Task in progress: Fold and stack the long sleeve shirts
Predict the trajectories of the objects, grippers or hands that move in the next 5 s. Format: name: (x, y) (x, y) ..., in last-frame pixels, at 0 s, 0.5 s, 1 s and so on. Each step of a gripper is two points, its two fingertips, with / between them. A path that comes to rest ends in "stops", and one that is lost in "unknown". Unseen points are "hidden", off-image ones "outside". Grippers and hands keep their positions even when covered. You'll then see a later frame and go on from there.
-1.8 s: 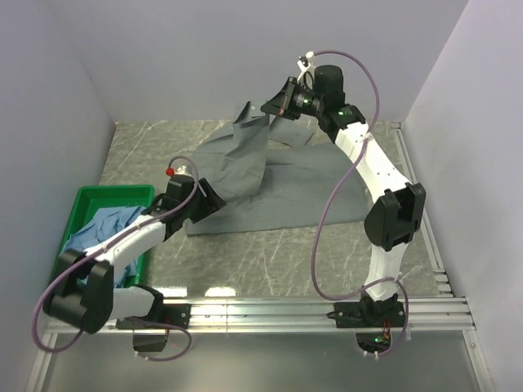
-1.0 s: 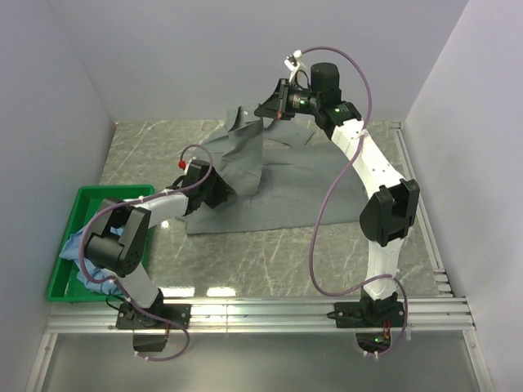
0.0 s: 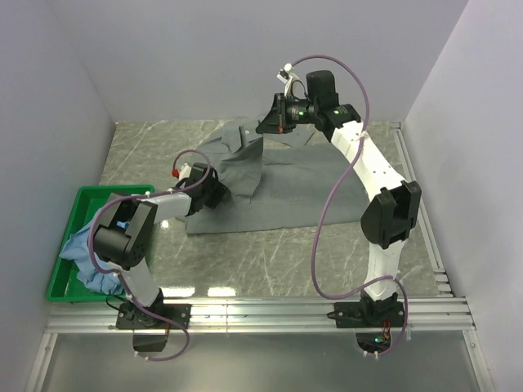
robot's left gripper: (222, 198)/(228, 190) (228, 188)/(233, 181) (234, 195)/(237, 190) (230, 194)/(235, 185) (206, 201)/(215, 188) (168, 203)/(186, 190) (158, 198)/(178, 186) stops
robot's right gripper: (255, 131)/(255, 131) (255, 126)/(255, 126) (252, 126)/(252, 126) (256, 139)/(256, 139) (285, 173)/(285, 173) (316, 191)/(316, 191) (325, 191)/(325, 191) (327, 195)/(327, 195) (331, 197)/(345, 197) (331, 195)/(344, 202) (321, 199)/(331, 203)

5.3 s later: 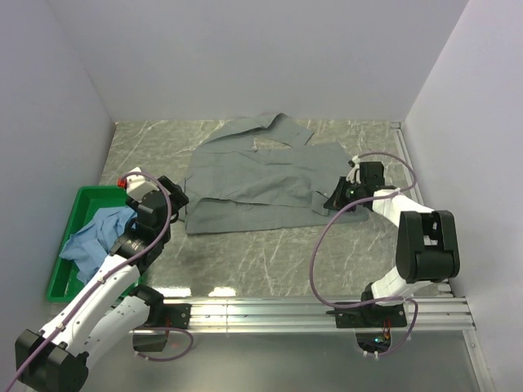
robot's left gripper: (158, 198)/(178, 186) (159, 198)/(178, 186) (161, 198)/(181, 186) (191, 196)/(212, 190) (203, 208)/(224, 201) (203, 212)/(224, 206) (201, 216)/(222, 209) (199, 216)/(220, 208) (215, 197)/(231, 189) (206, 211)/(218, 202) (212, 194)/(227, 185)
robot's right gripper: (325, 206)/(325, 206) (336, 203)/(336, 203) (337, 205)/(345, 208) (338, 194)/(347, 200) (330, 193)/(338, 200) (329, 200)/(329, 200) (341, 189)/(341, 189) (341, 184)/(353, 191) (319, 188)/(328, 195) (326, 200)/(332, 207) (302, 177)/(310, 183)

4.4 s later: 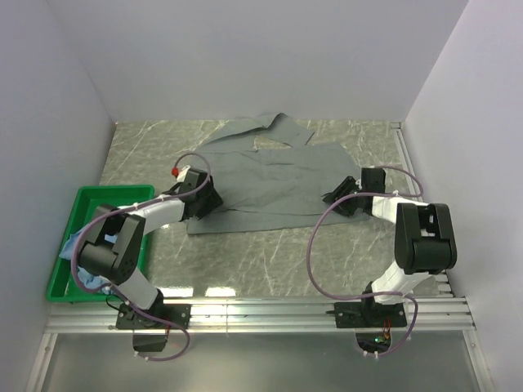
grey long sleeve shirt: (270, 181) (271, 182) (271, 182) (271, 182) (271, 181) (270, 183) (270, 196) (271, 212) stops
robot's left gripper: (209, 211)/(221, 203) (206, 199)/(222, 189) (232, 194)/(244, 187) (223, 199)/(234, 191) (202, 203)/(221, 192) (198, 216)/(220, 207) (187, 241)/(210, 231) (190, 229)/(212, 219) (228, 219)/(243, 217) (228, 239)/(242, 238) (214, 225)/(238, 224)
robot's right gripper: (325, 199)/(332, 207) (312, 183)/(320, 189) (259, 183)/(266, 187) (288, 183)/(294, 189) (301, 184)/(309, 188) (304, 209)/(315, 210) (300, 238)/(312, 238) (293, 234)/(303, 234) (278, 213)/(280, 214) (296, 222)/(298, 223) (314, 207)/(320, 209)

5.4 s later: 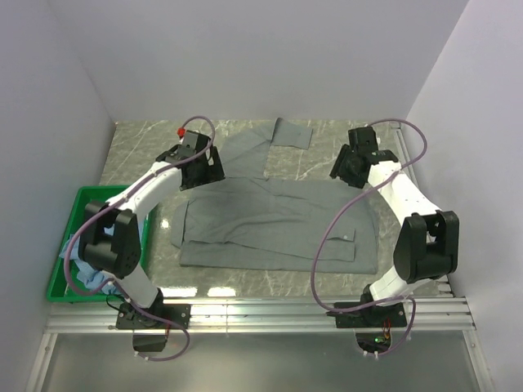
robot's left gripper: (195, 185)/(220, 179) (198, 189)/(223, 182) (197, 184)/(221, 175) (194, 177)/(217, 173) (198, 173)/(217, 172) (207, 171)/(216, 170) (212, 172)/(213, 172) (212, 172)/(212, 172) (212, 171)/(212, 171) (208, 170)/(208, 170) (200, 160)/(200, 160)
robot's right gripper: (334, 178)/(348, 184) (342, 222)/(355, 230) (349, 194)/(361, 202) (356, 180)/(368, 187) (356, 176)/(368, 182) (354, 177)/(366, 183) (355, 173)/(367, 178) (352, 180)/(364, 184) (353, 183)/(355, 183) (353, 178)/(353, 178) (357, 174)/(357, 174)

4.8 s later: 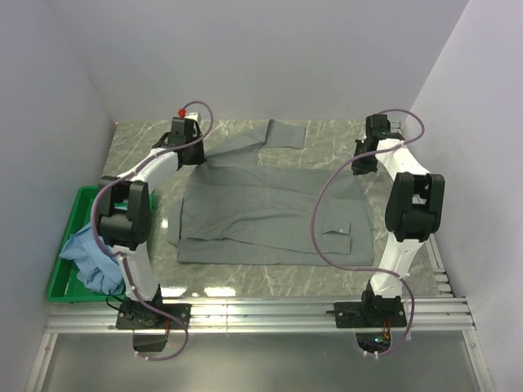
grey long sleeve shirt: (269, 207) (265, 213) (261, 220) (260, 222) (260, 222) (259, 222) (259, 222) (259, 221) (259, 221) (259, 222) (263, 229)
robot's left gripper: (203, 160)/(203, 160) (194, 175)/(194, 175) (187, 192)/(188, 192) (175, 208)/(196, 201) (175, 204)/(199, 194) (174, 189)/(199, 180) (188, 165)/(211, 160) (201, 167)/(217, 166) (209, 166)/(212, 166) (216, 158)/(216, 158) (214, 229)/(222, 229)
robot's right gripper: (356, 174)/(356, 174) (356, 183)/(356, 183) (351, 204)/(351, 204) (344, 208)/(353, 213) (316, 194)/(325, 197) (316, 216)/(325, 219) (312, 198)/(330, 202) stops

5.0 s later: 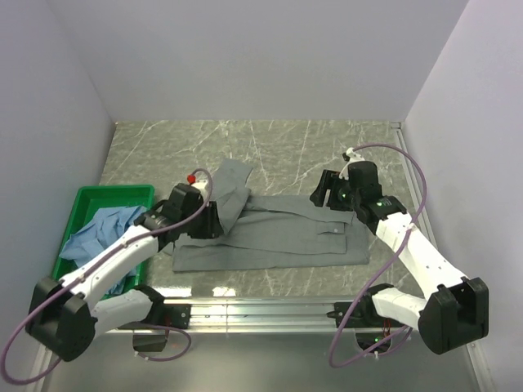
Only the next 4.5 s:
robot's left gripper: (213, 231)/(223, 231) (200, 200)/(217, 194) (206, 191)/(219, 186) (221, 185)/(221, 185) (252, 229)/(264, 236) (235, 208)/(259, 216) (206, 183)/(228, 175) (222, 185)/(223, 185) (262, 193)/(262, 193) (279, 222)/(296, 235)
robot's right gripper: (311, 197)/(329, 200) (311, 197)/(329, 200) (311, 198)/(329, 200) (311, 199)/(329, 202) (310, 198)/(328, 200) (287, 196)/(304, 194) (277, 198)/(294, 194) (286, 201)/(303, 197) (300, 194)/(319, 191) (311, 199)/(333, 197)

